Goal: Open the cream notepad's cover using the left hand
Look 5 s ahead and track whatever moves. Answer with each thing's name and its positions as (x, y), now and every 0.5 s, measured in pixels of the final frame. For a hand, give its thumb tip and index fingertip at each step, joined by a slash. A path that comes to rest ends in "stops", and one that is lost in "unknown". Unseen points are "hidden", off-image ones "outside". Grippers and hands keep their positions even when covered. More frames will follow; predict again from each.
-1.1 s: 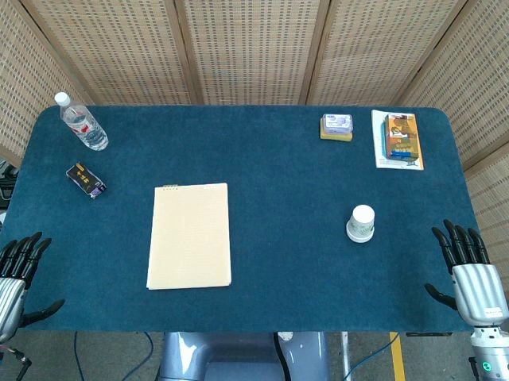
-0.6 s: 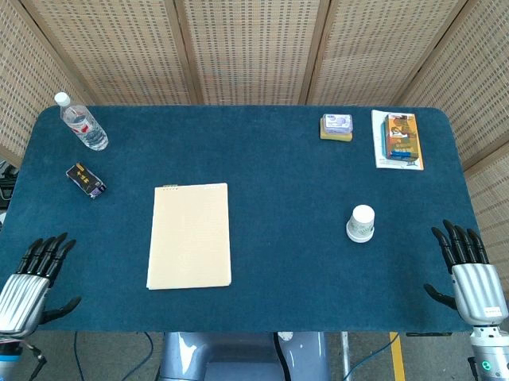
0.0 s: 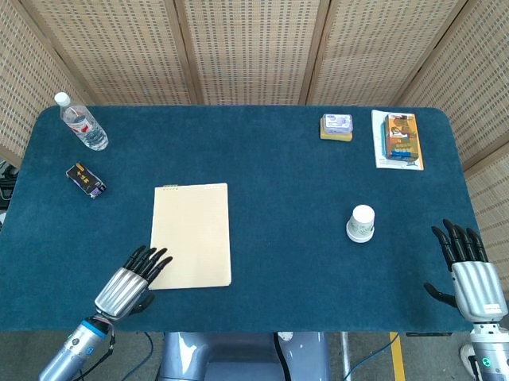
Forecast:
cream notepad: (190, 236) (190, 236) (190, 236) (190, 236) (190, 236) (190, 235) (190, 234) (191, 232) (194, 226) (196, 223) (198, 233)
left robot hand: (154, 295)/(172, 258) (164, 293)/(181, 257) (169, 291)/(184, 255) (172, 290)/(187, 254) (172, 289)/(186, 254) (170, 288)/(183, 251) (169, 286)/(183, 250) (169, 282)/(184, 246) (168, 267)/(185, 224) (170, 254)/(186, 214) (168, 263)/(180, 239)

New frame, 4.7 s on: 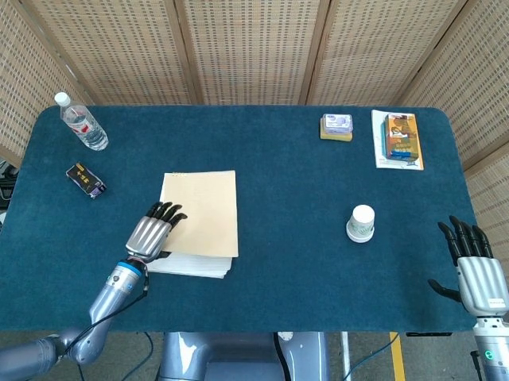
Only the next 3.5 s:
cream notepad: (196, 223) (199, 240) (197, 262) (198, 269) (199, 247) (199, 225) (202, 229) (202, 229)
left robot hand: (171, 252)/(187, 217) (165, 270)/(176, 254) (155, 287)/(162, 280) (158, 255)/(163, 247) (167, 203)/(166, 169) (162, 170)/(154, 110) (112, 170)/(93, 104) (47, 252)/(21, 193)

